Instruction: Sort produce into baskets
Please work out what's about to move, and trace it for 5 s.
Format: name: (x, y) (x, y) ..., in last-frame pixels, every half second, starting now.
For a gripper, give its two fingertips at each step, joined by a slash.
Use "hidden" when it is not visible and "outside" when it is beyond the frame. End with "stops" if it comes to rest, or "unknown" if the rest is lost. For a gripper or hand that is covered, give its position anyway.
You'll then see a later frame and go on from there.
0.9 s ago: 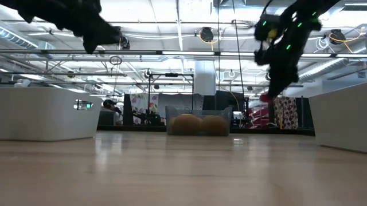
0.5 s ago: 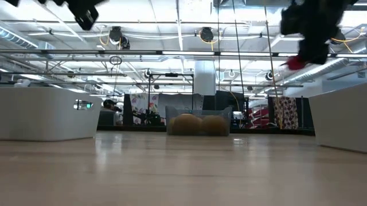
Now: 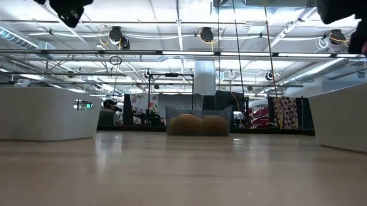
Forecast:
robot's left gripper: outside (86, 6)/outside (87, 27)/(82, 18) (91, 19)/(84, 8) (96, 45)/(89, 35) (98, 48)/(93, 39) (99, 52)/(94, 43) stops
robot's right gripper: outside outside (322, 42)/(316, 54) (298, 36)/(291, 48) (302, 43)/(293, 55) (300, 40)/(289, 53) (304, 51)/(292, 61) (303, 60)/(292, 67) stops

